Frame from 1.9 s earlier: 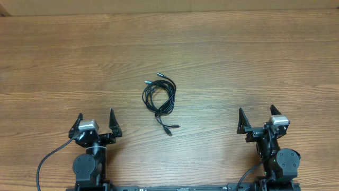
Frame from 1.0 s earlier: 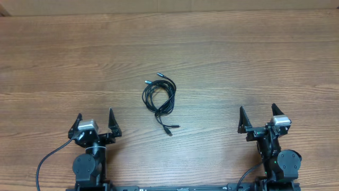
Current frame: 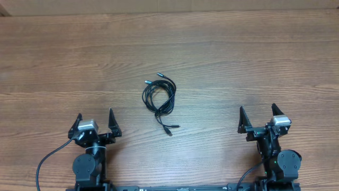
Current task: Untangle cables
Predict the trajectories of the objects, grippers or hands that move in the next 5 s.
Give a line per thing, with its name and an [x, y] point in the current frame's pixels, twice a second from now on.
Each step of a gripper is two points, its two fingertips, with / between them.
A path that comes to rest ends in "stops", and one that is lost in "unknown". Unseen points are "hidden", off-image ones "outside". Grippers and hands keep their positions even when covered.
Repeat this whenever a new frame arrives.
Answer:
robot's left gripper: [82, 114]/[110, 110] [82, 114]/[110, 110] [82, 114]/[110, 110] [82, 114]/[110, 110] [82, 115]/[110, 110] [86, 117]/[114, 114] [83, 119]/[112, 115] [83, 105]/[112, 102] [87, 93]/[116, 94] [99, 89]/[127, 94] [122, 88]/[146, 98]

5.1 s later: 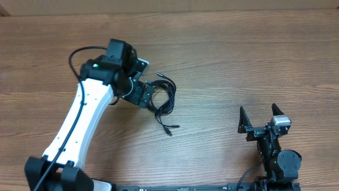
robot's left gripper: [126, 89]/[150, 99] [134, 96]/[156, 105] [136, 93]/[158, 102] [134, 98]/[156, 106] [135, 100]/[157, 106] [138, 93]/[159, 99] [138, 91]/[159, 96] [138, 91]/[160, 96] [137, 91]/[158, 96] [138, 92]/[154, 95] [142, 94]/[148, 95]

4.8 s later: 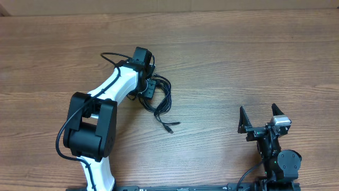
black cable bundle: [158, 98] [159, 98] [161, 100] [163, 103] [167, 101] [173, 102] [177, 105] [180, 106] stops
robot's left gripper: [140, 93]/[151, 95] [144, 95]/[146, 95] [146, 97]/[147, 97] [150, 103]/[150, 103] [155, 99]/[155, 99] [165, 100]/[165, 100] [173, 104]/[173, 104] [178, 106]/[178, 106] stops
robot's right gripper: [243, 107]/[271, 105] [243, 107]/[271, 105] [243, 107]/[271, 105] [243, 107]/[271, 105] [243, 107]/[271, 105] [243, 107]/[271, 105] [243, 107]/[271, 105] [243, 107]/[271, 105] [246, 104]/[274, 102] [239, 108]/[259, 105] [241, 110]/[261, 109]

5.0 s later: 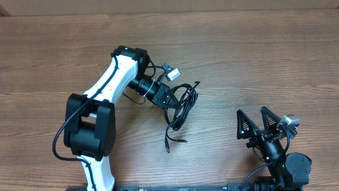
black cable bundle: [180, 109] [180, 109] [184, 107] [189, 106] [192, 107] [200, 111] [209, 115] [212, 116] stops
robot's left gripper: [181, 107]/[181, 107] [181, 106]/[181, 106] [182, 102]/[182, 102] [190, 104]/[190, 104] [191, 104]/[192, 104] [200, 107]/[200, 107] [206, 108]/[206, 108] [214, 111]/[214, 111] [214, 111]/[214, 111] [214, 112]/[214, 112] [216, 114]/[216, 114]
robot's right gripper: [241, 110]/[261, 109] [238, 107]/[258, 108] [225, 113]/[241, 109] [221, 111]/[233, 113] [220, 111]/[231, 113] [221, 112]/[229, 114] [221, 113]/[228, 114] [223, 114]/[226, 114] stops

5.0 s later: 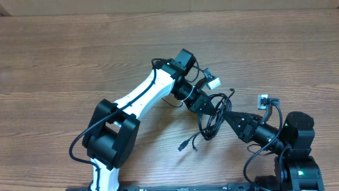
black cable bundle: [213, 118] [213, 119] [214, 119] [214, 119] [214, 119] [215, 119] [210, 113] [217, 104] [221, 102] [220, 106] [219, 108]
robot's left gripper: [216, 114]/[216, 114] [217, 115]/[217, 115] [216, 115]/[216, 115] [210, 114]/[210, 114] [210, 113]/[210, 113] [209, 112]/[209, 113] [201, 108]/[201, 108] [210, 93]/[210, 94] [213, 93]/[213, 93] [214, 97]/[214, 97] [211, 98]/[211, 98]
robot's right gripper: [224, 114]/[225, 114] [225, 114]/[225, 114] [226, 115]/[226, 115] [233, 116]/[233, 116] [238, 119]/[238, 119] [240, 120]/[240, 120] [226, 120]/[233, 123] [225, 118]/[231, 121] [227, 117]/[234, 119] [230, 115]/[238, 118] [234, 106]/[240, 110]

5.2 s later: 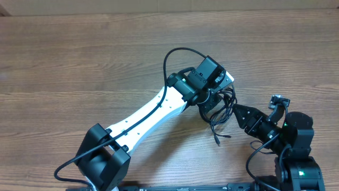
black cable bundle: [219, 108] [220, 106] [222, 105] [226, 108] [231, 114] [236, 121] [230, 111] [224, 100] [234, 99] [240, 100] [238, 100]
robot's left gripper: [211, 98]/[211, 98] [211, 97]/[211, 97] [214, 92]/[214, 92] [219, 95]/[219, 95] [229, 106]/[229, 106] [230, 107]/[230, 107] [219, 96]/[219, 96] [209, 90]/[210, 90] [221, 89]/[221, 89] [234, 95]/[234, 95] [235, 95]/[235, 95]
robot's right gripper: [234, 107]/[240, 110] [234, 108]/[240, 113] [234, 110]/[239, 113] [233, 109]/[239, 113] [234, 107]/[239, 111] [238, 109]/[238, 109] [237, 110]/[237, 110] [236, 110]/[236, 110] [235, 110]/[235, 110] [237, 112]/[238, 112] [230, 107]/[243, 117]

